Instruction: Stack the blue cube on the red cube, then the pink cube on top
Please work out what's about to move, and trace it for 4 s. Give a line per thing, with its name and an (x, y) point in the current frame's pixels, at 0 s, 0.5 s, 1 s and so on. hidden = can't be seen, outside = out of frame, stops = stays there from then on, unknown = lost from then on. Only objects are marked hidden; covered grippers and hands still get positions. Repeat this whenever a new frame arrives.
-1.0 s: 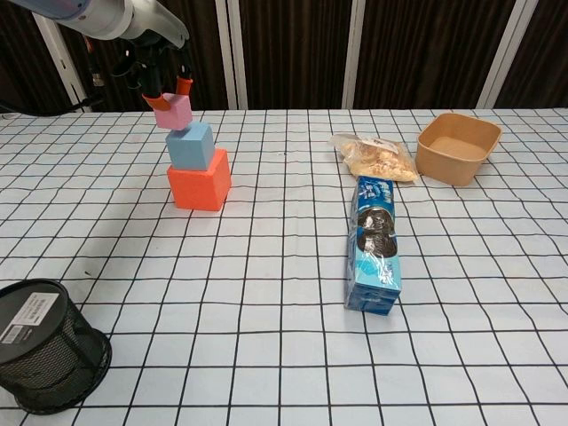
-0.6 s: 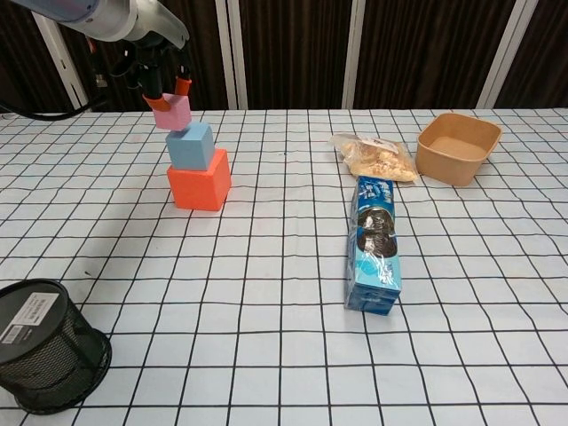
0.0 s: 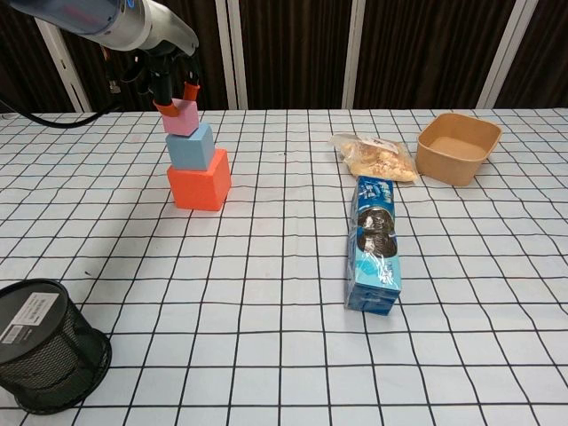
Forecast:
robot's left hand: (173, 96) (171, 94) (172, 95) (179, 96) (179, 97) (179, 97) (154, 73) (79, 32) outside

